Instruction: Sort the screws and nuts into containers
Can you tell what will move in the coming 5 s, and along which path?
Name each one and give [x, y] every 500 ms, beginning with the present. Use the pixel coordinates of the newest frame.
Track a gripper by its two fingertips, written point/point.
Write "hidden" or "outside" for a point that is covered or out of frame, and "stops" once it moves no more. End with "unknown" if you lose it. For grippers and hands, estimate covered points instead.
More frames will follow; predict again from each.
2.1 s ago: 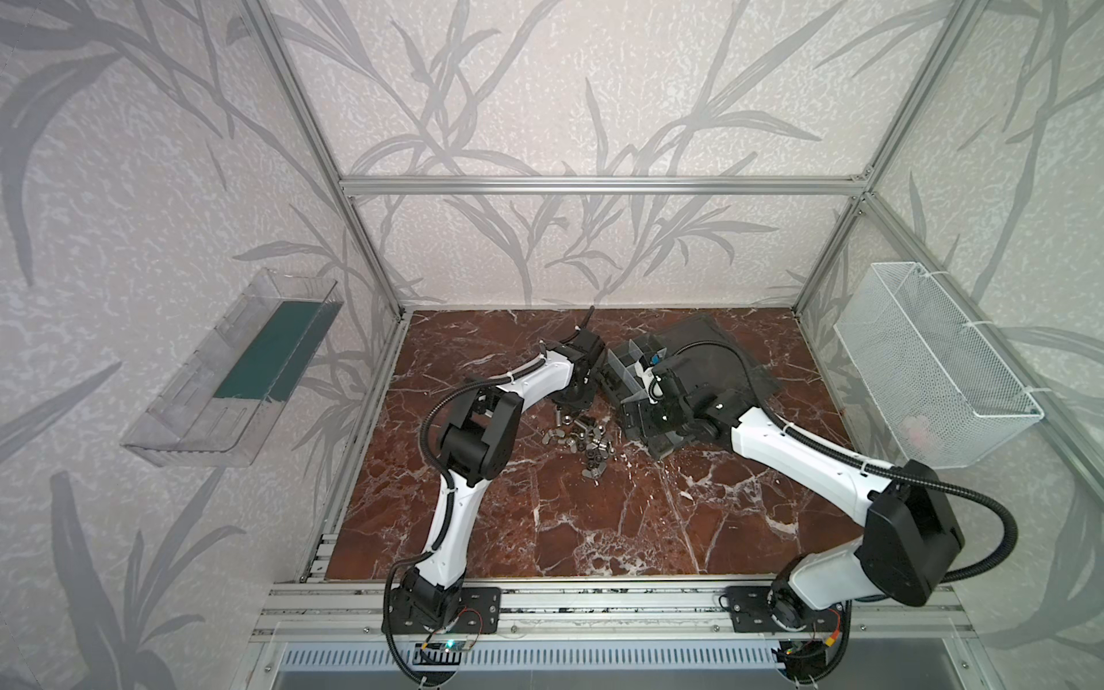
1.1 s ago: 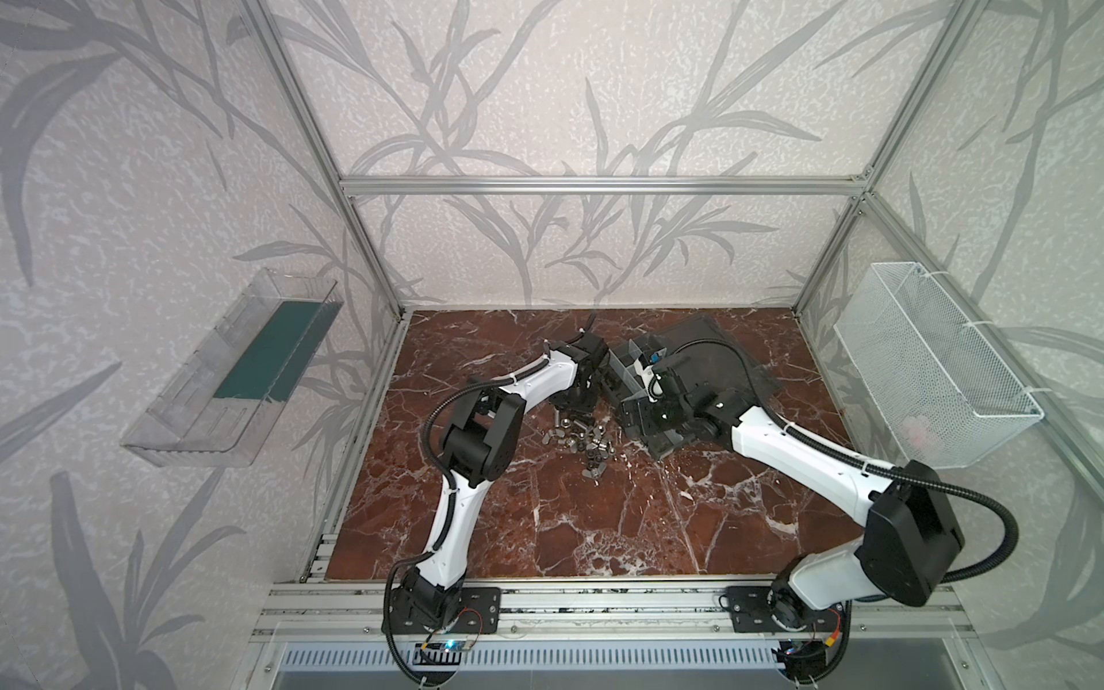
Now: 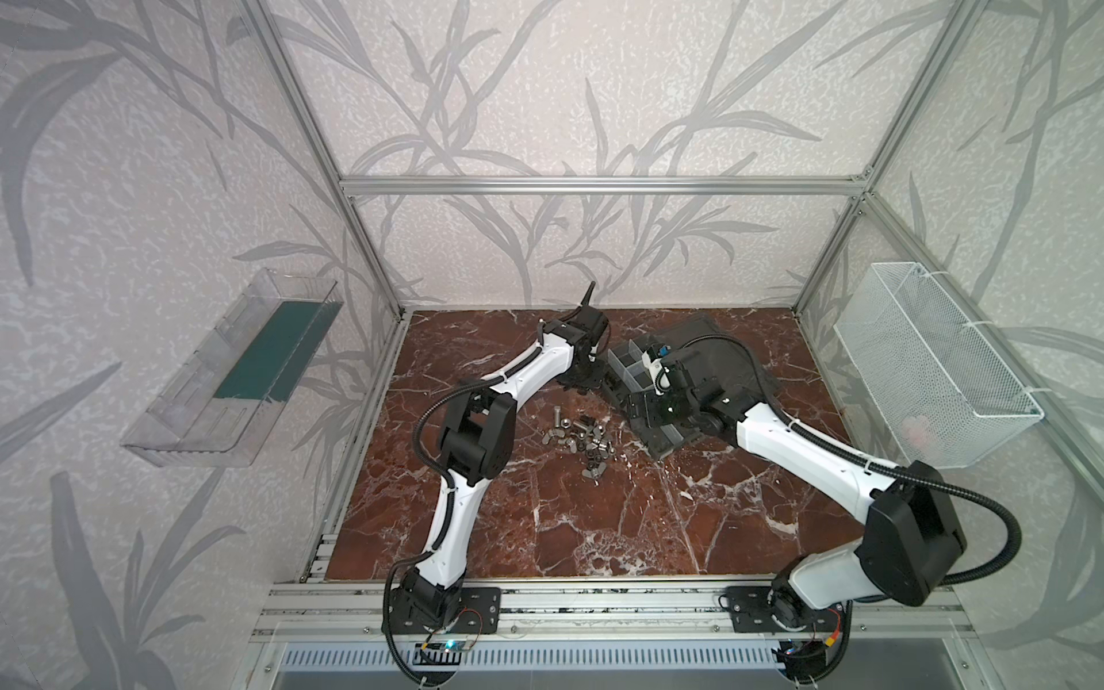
black bolt: [580, 392] [607, 367] [608, 374] [609, 378] [609, 378] [609, 378] hidden hidden hidden hidden hidden
robot's left gripper: [587, 384]/[589, 384] [614, 353]/[616, 353] [618, 364]/[620, 364] [615, 365]/[624, 365] [606, 353]/[617, 353] [551, 370]/[571, 362] [521, 406]/[539, 380] [523, 413]/[535, 385] [520, 405]/[533, 379] stops
robot's right gripper: [621, 408]/[657, 401] [632, 396]/[669, 391] [637, 402]/[674, 397] [638, 401]/[675, 396] [638, 400]/[675, 395] [608, 393]/[641, 384] [574, 402]/[596, 389] [573, 415]/[587, 405] [579, 423]/[591, 414] [579, 423]/[589, 416] [580, 419]/[583, 416]

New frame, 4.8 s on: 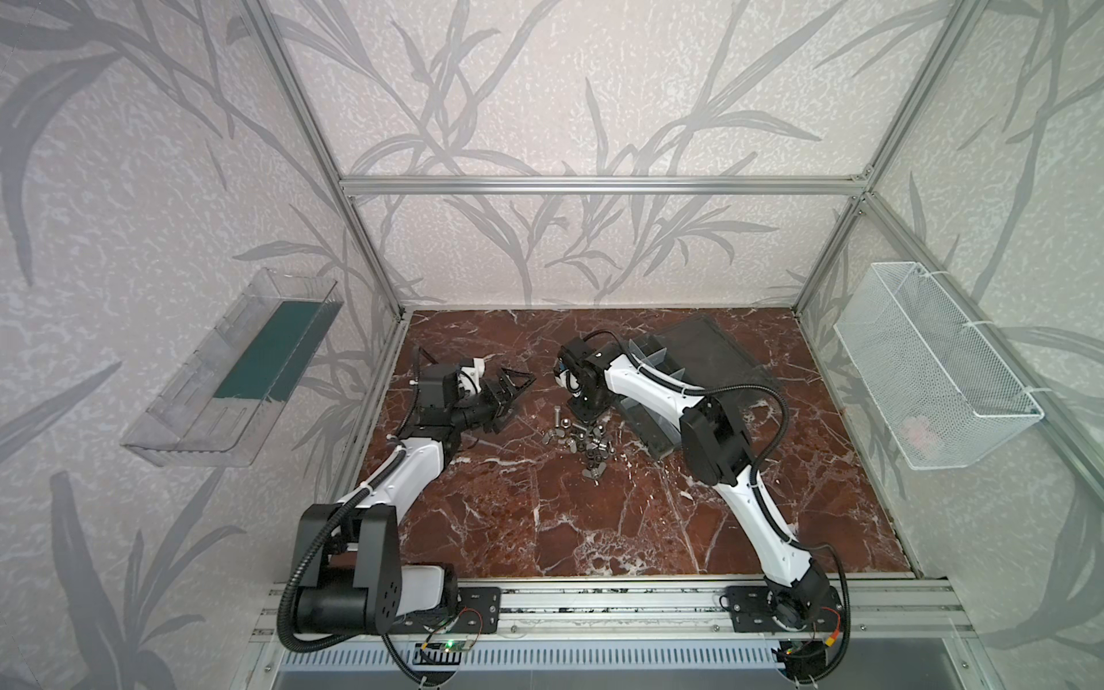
black bolt: [586, 421] [582, 402] [590, 386] [614, 381] [614, 383] [614, 383] [614, 383] hidden hidden hidden hidden
robot's left gripper: [520, 405]/[532, 378] [519, 405]/[530, 378] [532, 405]/[546, 381] [556, 397]/[578, 381] [553, 402]/[578, 388] [529, 403]/[562, 390] [492, 403]/[533, 396] [485, 406]/[527, 399] [521, 413]/[554, 405] [543, 417]/[560, 412] [554, 420]/[566, 417]
robot's right gripper: [580, 421]/[586, 416] [574, 407]/[577, 405] [585, 379]/[588, 377] [614, 383]/[617, 381] [614, 383]/[621, 380] [613, 377]/[623, 373] [598, 374]/[612, 369] [578, 407]/[595, 400] [582, 407]/[606, 396] [588, 407]/[620, 393] [595, 411]/[628, 398]

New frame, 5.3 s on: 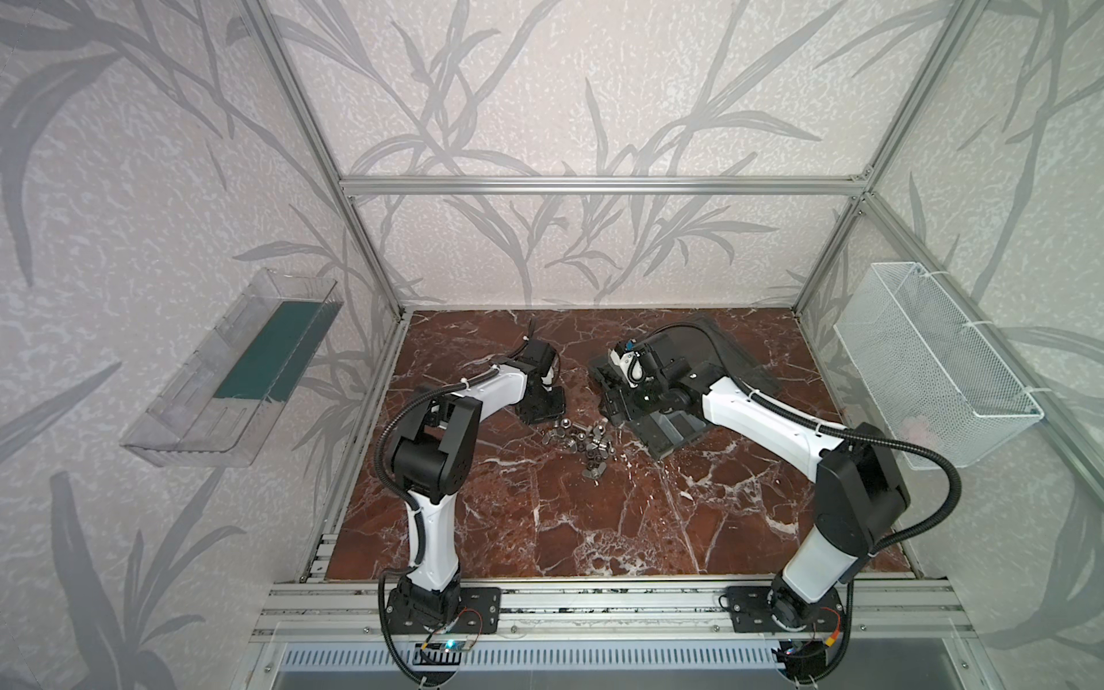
silver screw: [557, 416] [557, 416] [559, 404] [617, 406] [639, 415] [646, 425] stops
robot's left gripper: [556, 418]/[563, 417] [556, 415]/[558, 414] [561, 399]/[563, 399] [626, 390]/[628, 390] [642, 415]/[644, 415] [645, 413]/[647, 413] [642, 410]/[652, 411] [610, 384]/[633, 382] [541, 389]/[574, 374] [514, 417]/[541, 394] [504, 430]/[528, 404]
robot's right gripper: [600, 410]/[633, 397] [601, 407]/[634, 396] [620, 385]/[654, 377] [658, 378]/[696, 374] [674, 380]/[713, 377] [673, 380]/[713, 378] [671, 381]/[710, 379] [663, 381]/[701, 379] [606, 389]/[639, 375] [568, 415]/[590, 400] [571, 430]/[584, 419]

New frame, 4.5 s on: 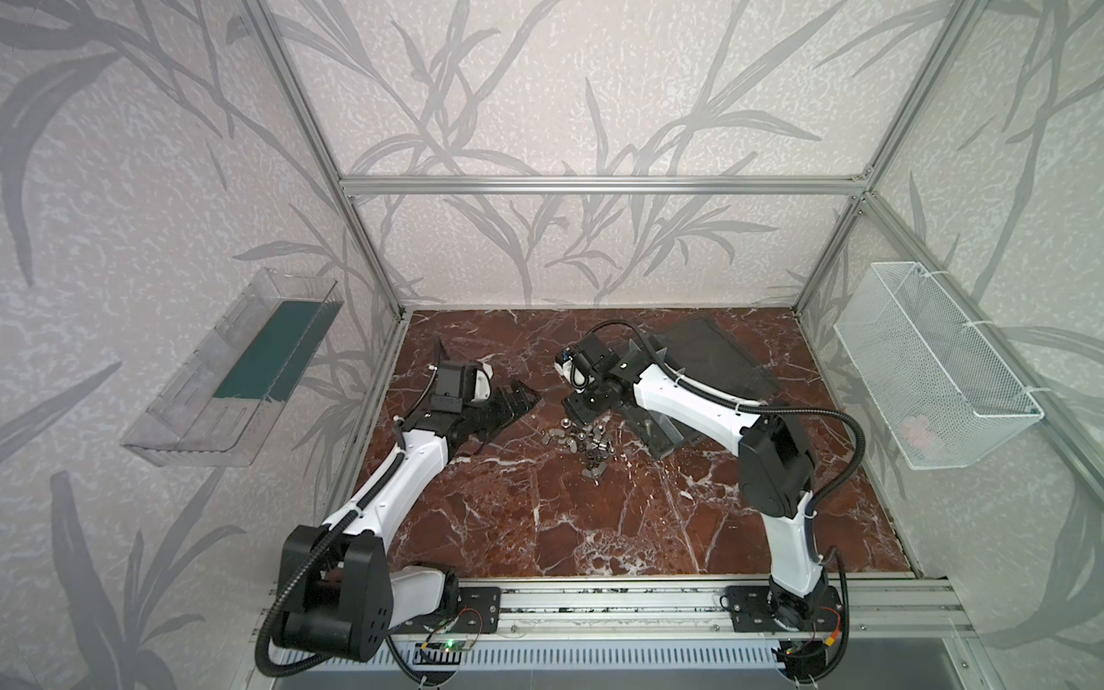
robot's left gripper: [512, 419]/[539, 396] [503, 429]/[527, 404] [500, 423]/[522, 397] [500, 424]/[520, 397] [500, 423]/[520, 395] [501, 421]/[520, 394] [545, 427]/[572, 408] [567, 422]/[598, 408] [562, 418]/[596, 407] [549, 402]/[588, 399] [524, 398]/[565, 397]
robot's right gripper: [568, 416]/[589, 401] [571, 431]/[584, 420] [570, 428]/[578, 421] [575, 428]/[581, 423] [577, 426]/[580, 423] [582, 408]/[586, 405] [620, 391]/[625, 388] [651, 416]/[656, 414] [647, 416]/[655, 413] [640, 414]/[652, 410] [619, 410]/[639, 401]

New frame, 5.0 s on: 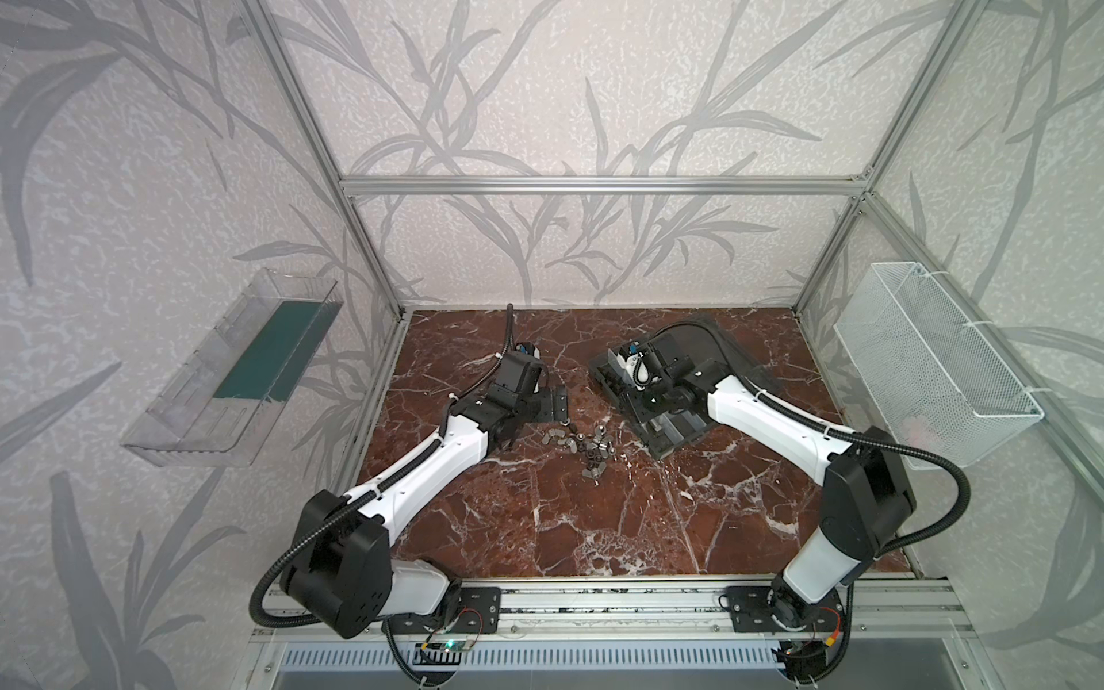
silver wing nut: [549, 435] [549, 435] [549, 435] [549, 435] [549, 435] [549, 435] [549, 435] [561, 417] [623, 388] [652, 400] [659, 399]
robot's left gripper: [524, 398]/[565, 397] [521, 425]/[557, 414] [533, 438]/[557, 431] [542, 434]/[563, 433] [544, 435]/[562, 438] [547, 435]/[557, 437] [551, 435]/[555, 436] [569, 412]/[572, 412] [627, 378]/[630, 378] [658, 393]/[661, 394] [662, 391]/[668, 392]
robot's right gripper: [619, 410]/[639, 401] [596, 419]/[626, 402] [594, 427]/[626, 408] [593, 427]/[625, 408] [603, 426]/[636, 410] [604, 423]/[637, 408] [605, 418]/[638, 405] [636, 390]/[671, 385] [664, 387]/[701, 387] [677, 392]/[714, 396] [682, 392]/[718, 397]

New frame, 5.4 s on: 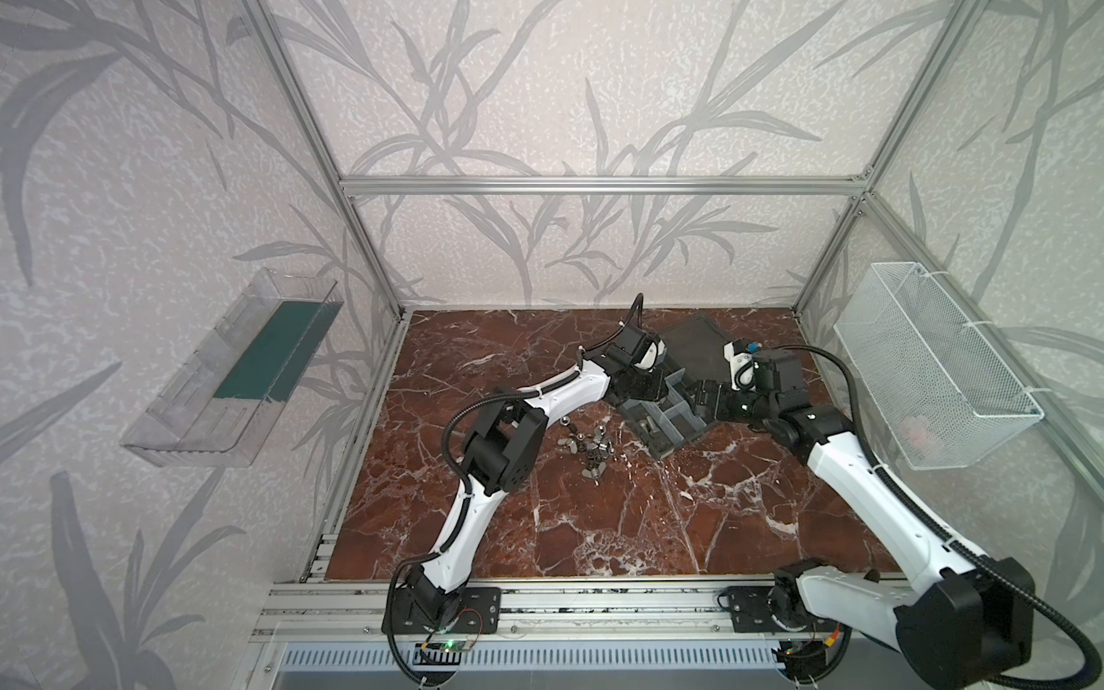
robot's left gripper: [663, 391]/[670, 392] [635, 367]/[657, 369] [551, 374]/[586, 367] [515, 413]/[543, 394] stops
robot's right gripper: [684, 392]/[720, 397] [680, 391]/[715, 397] [633, 406]/[669, 400] [589, 450]/[615, 435] [585, 475]/[602, 463] [590, 477]/[602, 467] [590, 479]/[599, 468] [590, 478]/[595, 471] [590, 476]/[598, 468] [595, 482]/[603, 474] [594, 469]/[599, 465]

